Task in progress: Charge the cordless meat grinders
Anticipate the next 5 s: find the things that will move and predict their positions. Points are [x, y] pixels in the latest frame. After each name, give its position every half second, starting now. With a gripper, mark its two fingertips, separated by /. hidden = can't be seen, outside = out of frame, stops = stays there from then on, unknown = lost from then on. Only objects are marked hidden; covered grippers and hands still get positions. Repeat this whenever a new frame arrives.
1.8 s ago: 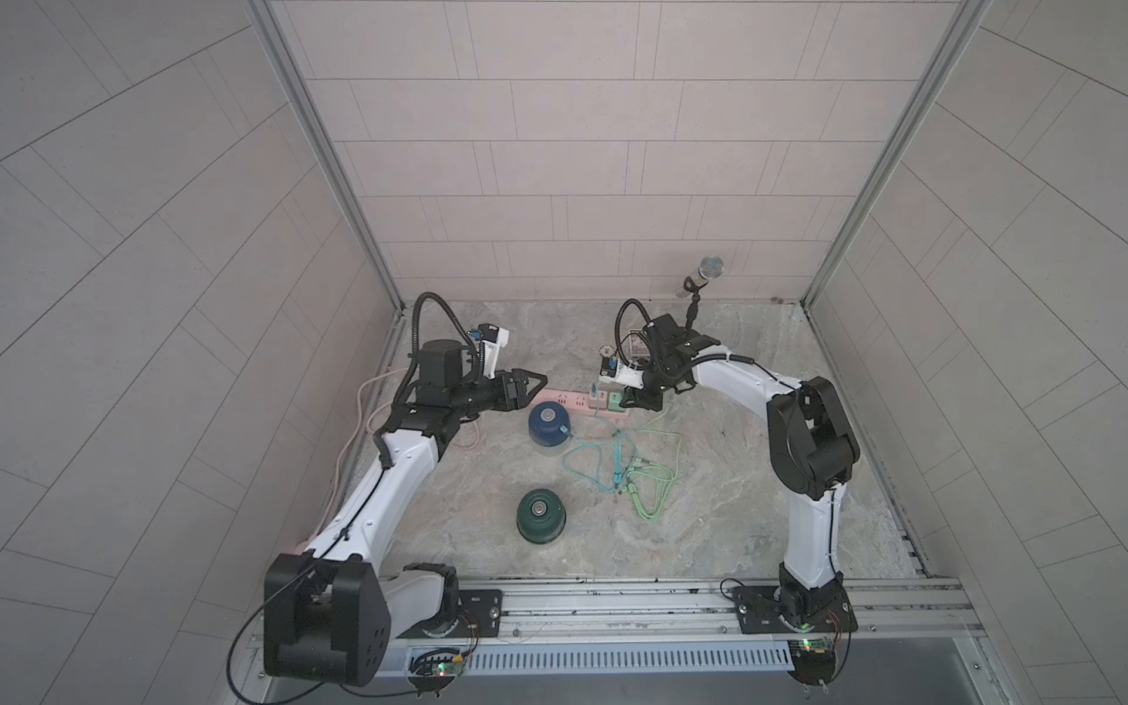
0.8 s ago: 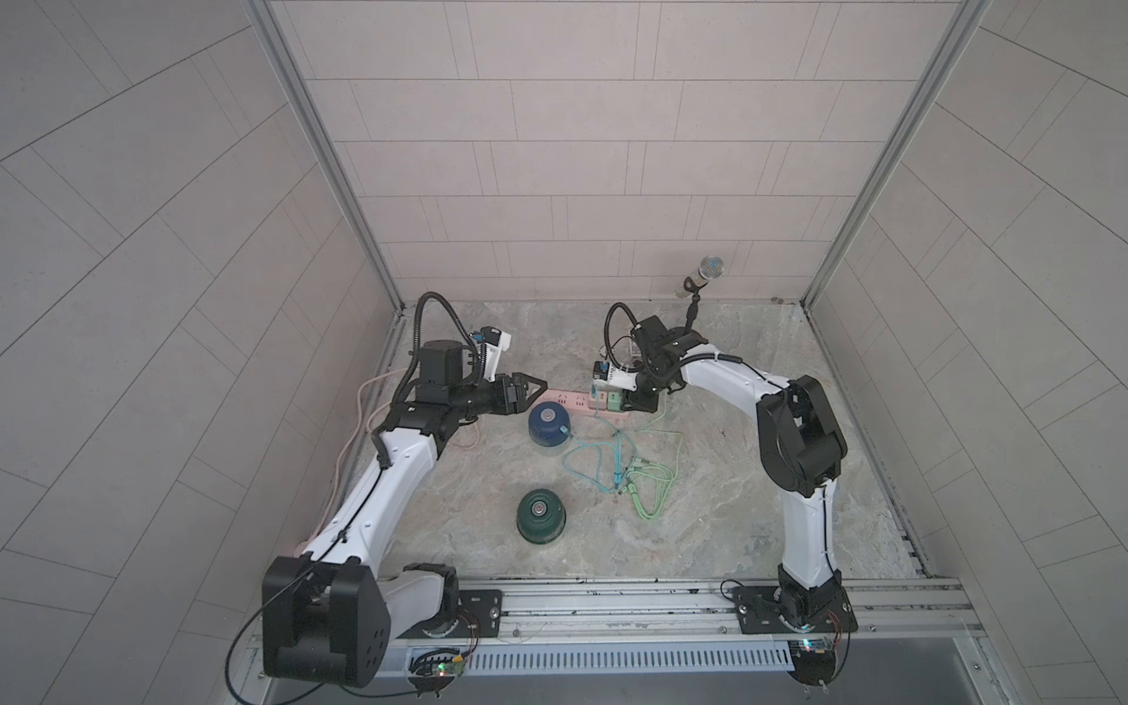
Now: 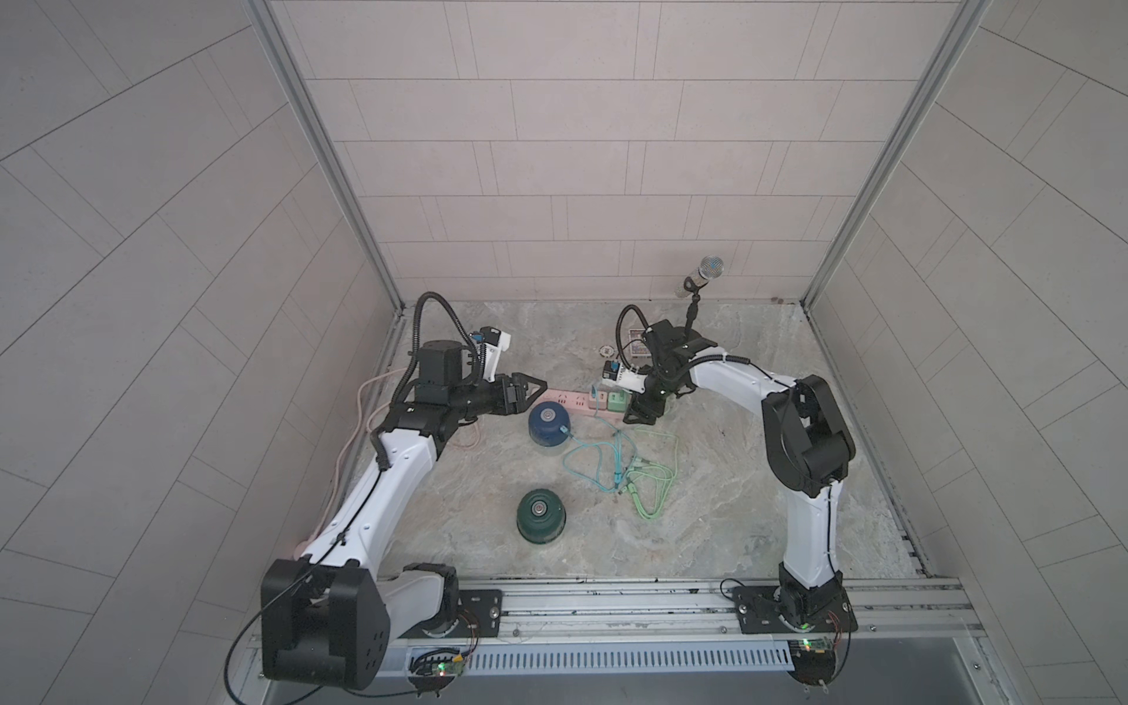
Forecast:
left gripper: [548, 382]/[545, 388] [548, 382]/[545, 388] [546, 382]/[543, 388] [546, 384]/[542, 389] [544, 386]/[541, 391] [543, 388]/[539, 393] [541, 388]/[538, 393] [545, 407]/[541, 413] [547, 419]/[544, 426] stops
right gripper: [622, 418]/[629, 423] [622, 427]/[629, 432] [626, 435]/[631, 441] [627, 436]/[633, 441] [626, 429]/[633, 435] [628, 422]/[636, 429] [662, 410]/[684, 435] [643, 439]/[674, 465] [636, 471]/[664, 492] [638, 500]/[658, 515] [632, 512]/[647, 524]

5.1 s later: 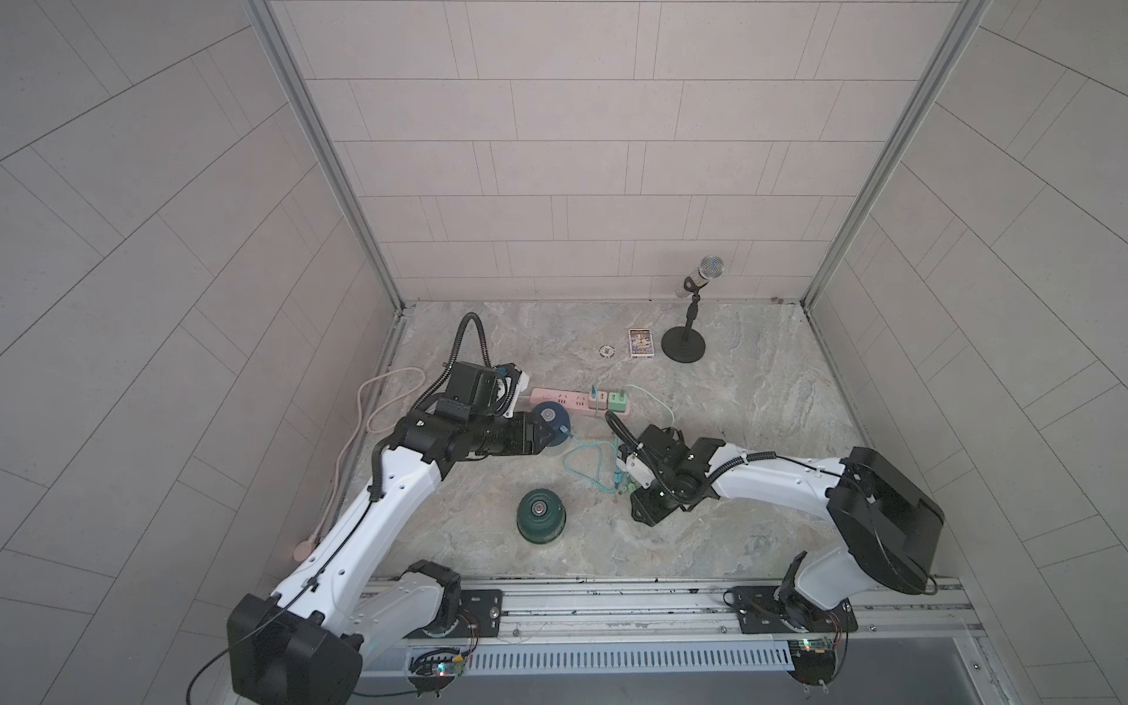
green charging cable: [647, 472] [647, 464] [655, 456] [667, 460] [673, 469] [679, 504] [679, 515] stops
right gripper: [631, 513]/[645, 525] [641, 497]/[650, 504] [654, 472]/[659, 477] [678, 485]/[683, 490] [689, 493]/[694, 498] [686, 498]/[693, 502] [661, 493]/[670, 499] [661, 503]/[673, 510] [654, 503]/[667, 510] [650, 503]/[662, 510] [646, 498]/[656, 505]

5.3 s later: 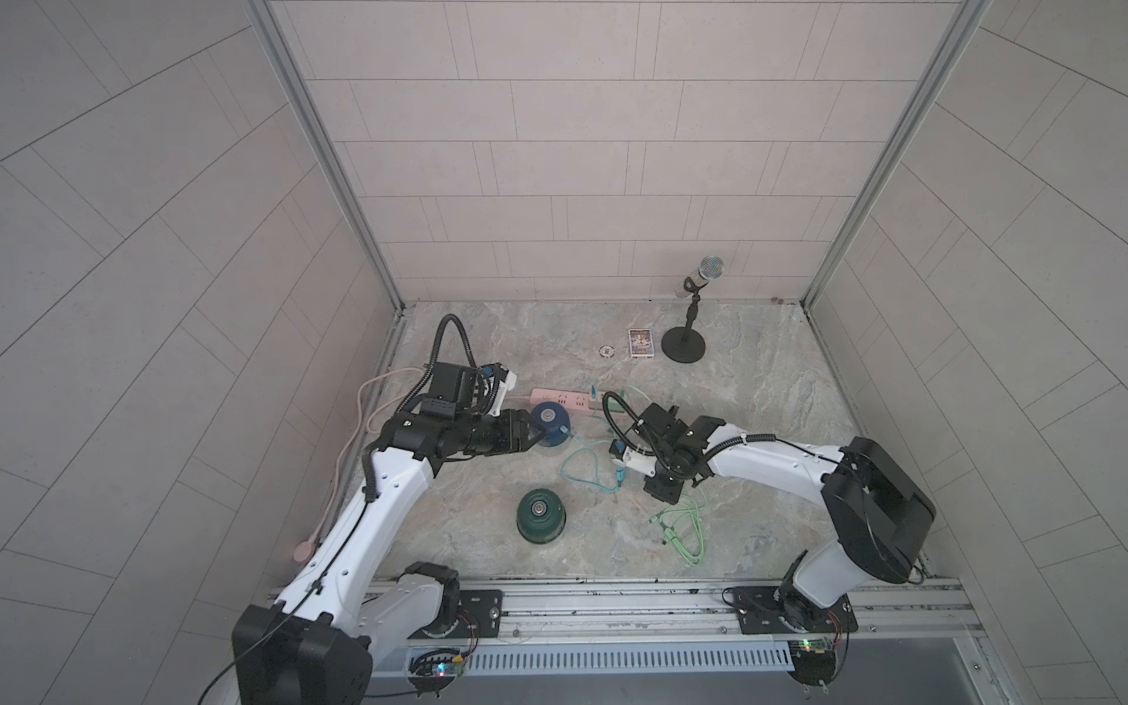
green charging cable: [677, 515] [666, 504] [656, 494] [650, 489] [646, 486] [643, 486] stops
left gripper: [545, 427]/[541, 434] [569, 429]/[565, 435] [593, 431]/[589, 437] [620, 433]/[617, 438] [643, 434]/[639, 439] [640, 433]/[636, 438] [639, 427]/[635, 433] [638, 423]/[634, 428] [626, 416]/[624, 422] [614, 423]/[611, 429] [605, 434]/[602, 439]
right gripper: [645, 492]/[654, 499] [637, 462]/[643, 468] [629, 432]/[633, 438] [625, 421]/[628, 427] [622, 416]/[626, 422] [623, 420]/[626, 426] [626, 434]/[630, 439] [629, 444]/[633, 449] stops

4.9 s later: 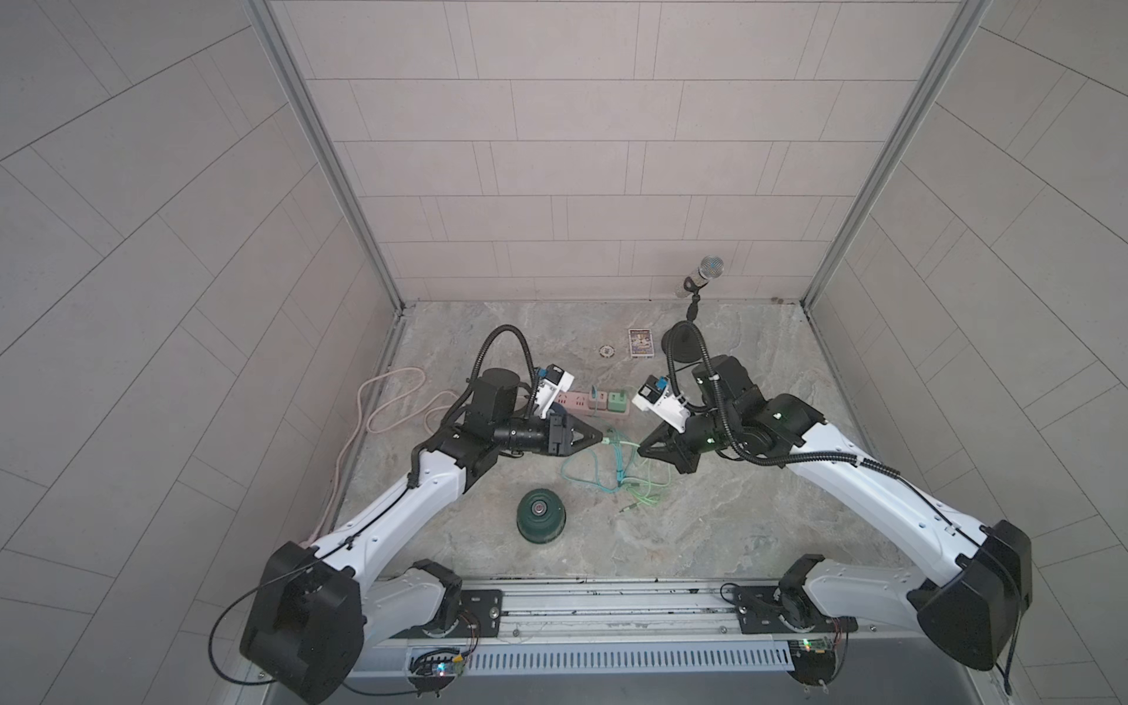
green charging cable: [641, 478] [641, 476] [641, 477] [640, 483] [640, 487] [639, 491] [638, 494] stops
left gripper: [604, 434]/[601, 439] [608, 435]/[606, 441] [608, 435]/[606, 440] [610, 439]/[606, 445] [608, 446]/[605, 451] [606, 448]/[604, 454] [604, 450]/[603, 455] [604, 455]/[601, 460] [604, 455]/[601, 460] [595, 451]/[592, 456] [563, 456]/[555, 464]
right gripper: [636, 449]/[640, 455] [635, 448]/[638, 453] [631, 449]/[635, 455] [618, 462]/[622, 467] [611, 458]/[616, 464] [608, 456]/[613, 461] [607, 455]/[612, 461] [608, 460]/[613, 465] [606, 460]/[612, 465] [607, 464]/[613, 469] [606, 486]/[612, 492]

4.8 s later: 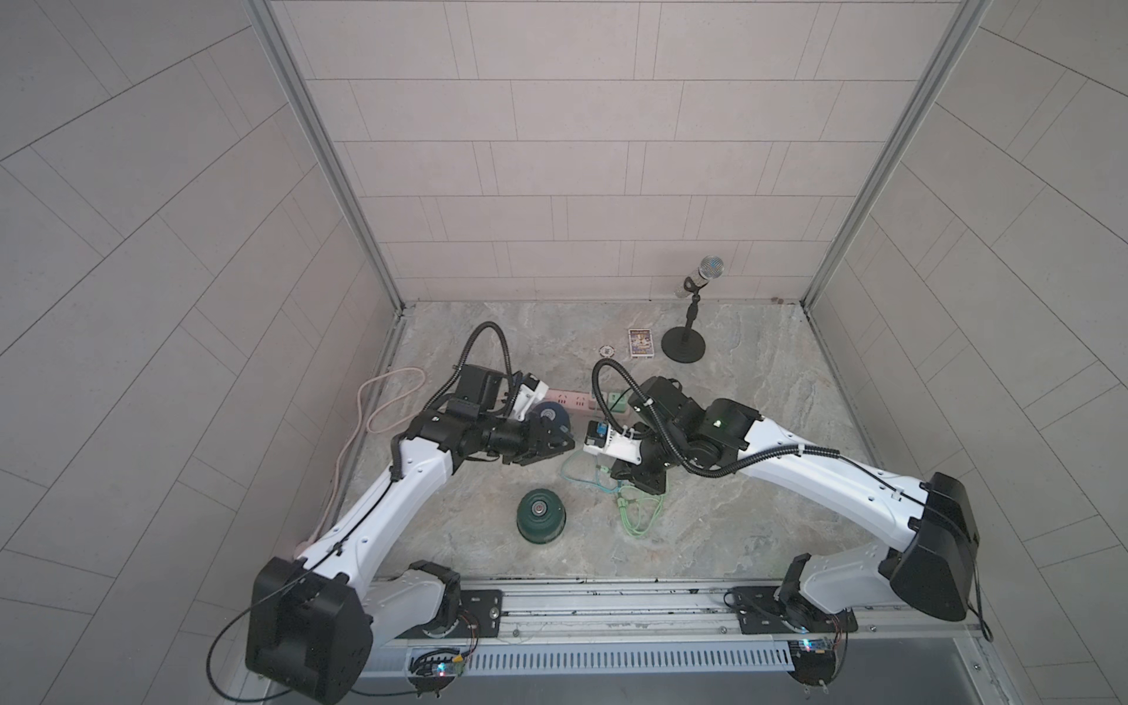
left gripper: [576, 442]/[573, 448] [536, 483]/[520, 495] [535, 494]/[522, 506] [534, 505]/[524, 517] stops
right gripper: [610, 472]/[615, 478] [598, 515]/[604, 520] [590, 512]/[596, 517] [583, 509]/[588, 514] stops

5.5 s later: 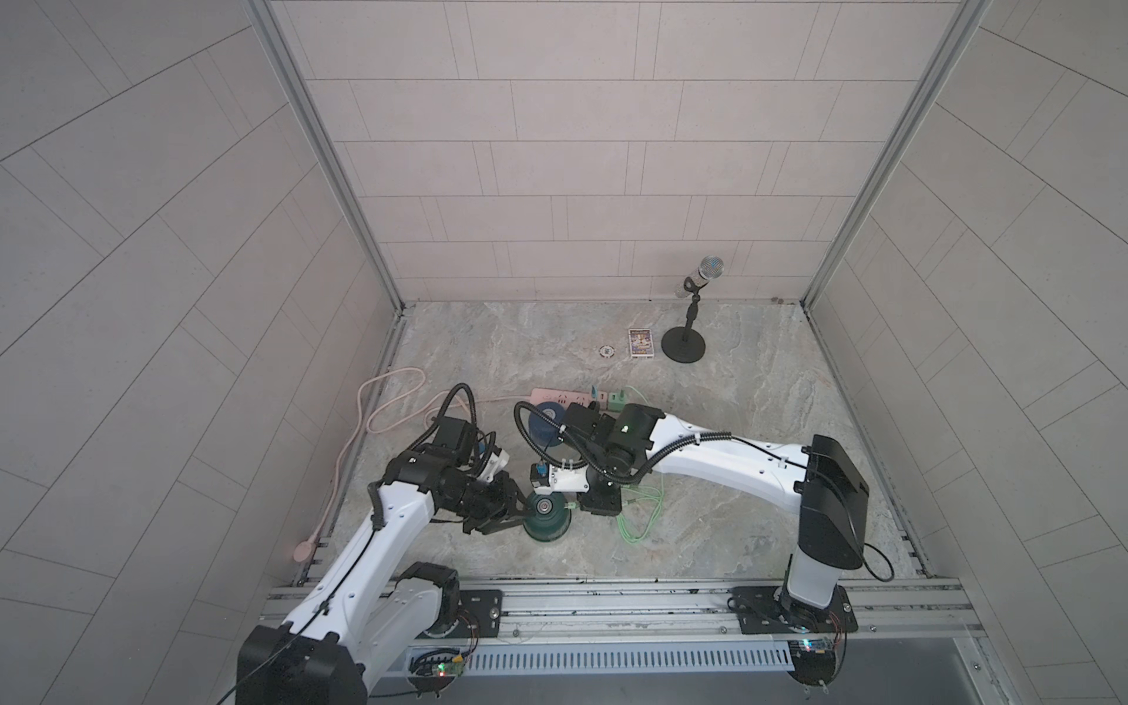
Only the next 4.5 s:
left gripper: [538, 509]/[529, 520] [539, 508]/[530, 519] [539, 508]/[530, 518] [543, 505]/[534, 516] [545, 504]/[536, 515] [546, 504]/[538, 515] [546, 504]/[538, 515] [548, 501]/[539, 513] [539, 475]/[520, 489] [501, 441]/[482, 454]
right gripper: [578, 506]/[583, 511] [578, 505]/[583, 510] [578, 504]/[583, 509] [580, 505]/[585, 511] [580, 504]/[585, 509] [578, 502]/[583, 508] [578, 502]/[583, 508] [576, 502]/[587, 511] [598, 470]/[622, 480] [658, 417]/[679, 439]

